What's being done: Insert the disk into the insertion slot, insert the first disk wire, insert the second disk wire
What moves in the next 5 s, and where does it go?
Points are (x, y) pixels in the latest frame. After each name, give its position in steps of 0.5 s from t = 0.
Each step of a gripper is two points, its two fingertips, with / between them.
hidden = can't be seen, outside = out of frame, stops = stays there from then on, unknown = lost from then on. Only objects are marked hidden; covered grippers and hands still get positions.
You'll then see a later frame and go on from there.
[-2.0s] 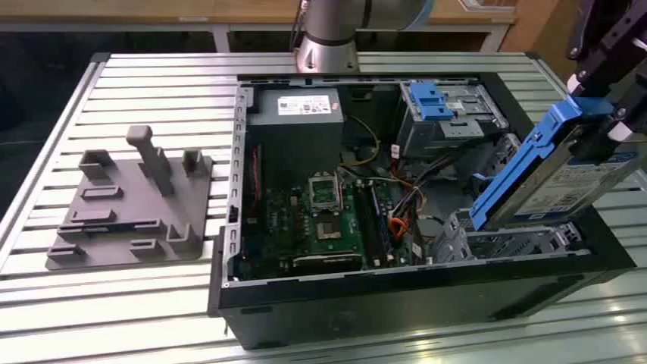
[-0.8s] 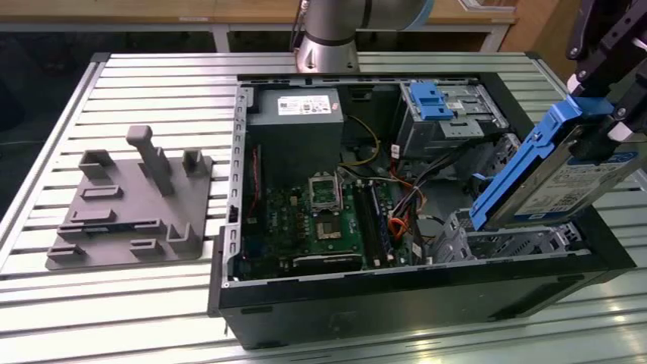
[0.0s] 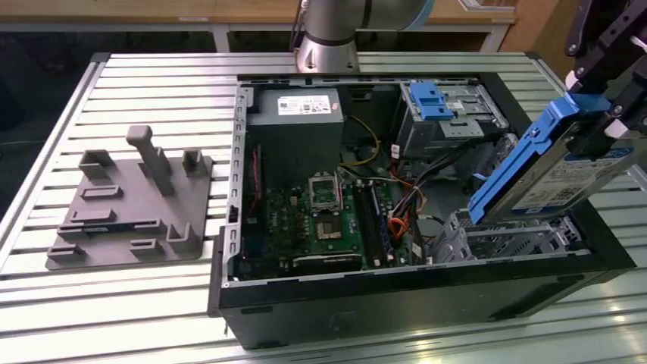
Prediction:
gripper: (560, 120)/(579, 144) (558, 117)/(577, 142) (558, 117)/(577, 142) (561, 117)/(580, 142) (569, 117)/(588, 142) (573, 117)/(592, 142) (573, 117)/(592, 142) (573, 117)/(592, 142) (572, 117)/(592, 141) (568, 113)/(587, 138) (566, 115)/(584, 139)

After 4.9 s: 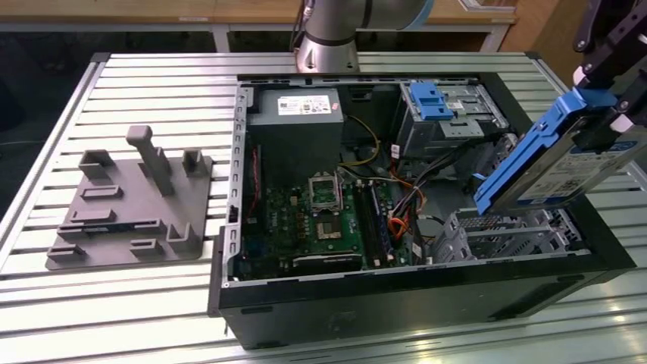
hard disk in blue caddy: (569, 153) (566, 154) (563, 154) (559, 154) (556, 153) (553, 153) (550, 153) (548, 155) (546, 158) (545, 161) (543, 163)
gripper: (566, 114)/(585, 138) (564, 117)/(582, 141) (562, 119)/(580, 143) (558, 118)/(576, 141) (554, 116)/(571, 139) (551, 116)/(567, 138) (549, 118)/(565, 141) (547, 122)/(563, 145) (545, 125)/(561, 148) (543, 128)/(558, 151) (541, 131)/(557, 153)

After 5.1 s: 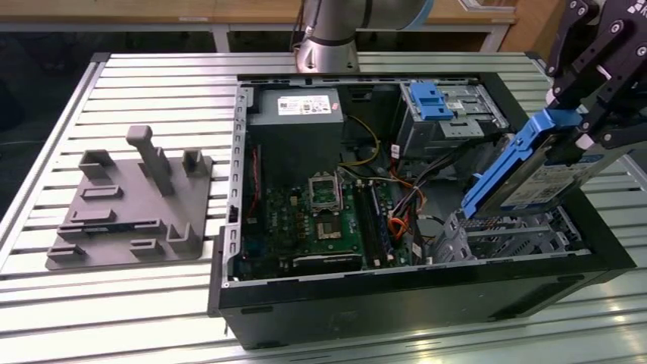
hard disk in blue caddy: (543, 163) (541, 166) (540, 168) (539, 171) (537, 173) (536, 175) (535, 178) stops
gripper: (541, 131)/(556, 154) (540, 134)/(555, 156) (539, 136)/(554, 159) (537, 139)/(552, 161) (536, 141)/(551, 163) (535, 144)/(550, 166) (533, 147)/(547, 169) stops

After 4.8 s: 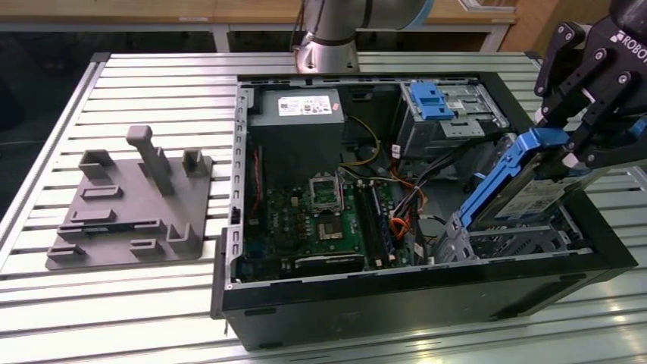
hard disk in blue caddy: (534, 179) (532, 181) (530, 185) (527, 189) (518, 200) (509, 212) (500, 223) (491, 234) stops
gripper: (529, 147)/(543, 170) (529, 149)/(543, 172) (527, 154)/(540, 176) (524, 159)/(536, 182) (520, 166)/(532, 188) (517, 162)/(535, 194) (516, 159)/(537, 197) (516, 159)/(537, 197) (516, 159)/(537, 197) (516, 159)/(537, 197) (525, 160)/(546, 197)

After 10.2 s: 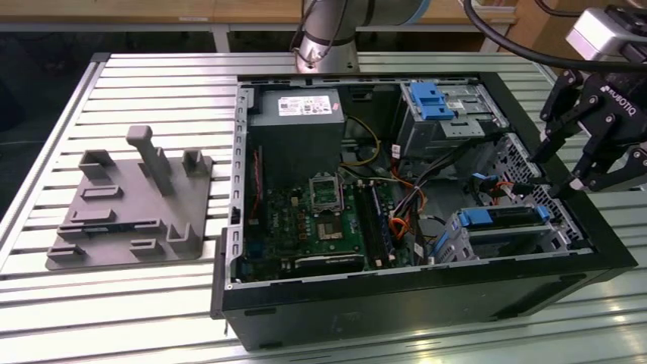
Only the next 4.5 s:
gripper: (537, 163)/(557, 194) (536, 166)/(550, 189) (534, 170)/(542, 183) (531, 173)/(539, 186) (529, 175)/(537, 187) (526, 177)/(533, 190) (522, 177)/(529, 190) (521, 178)/(527, 191) (520, 179)/(527, 192) (521, 184)/(524, 188)

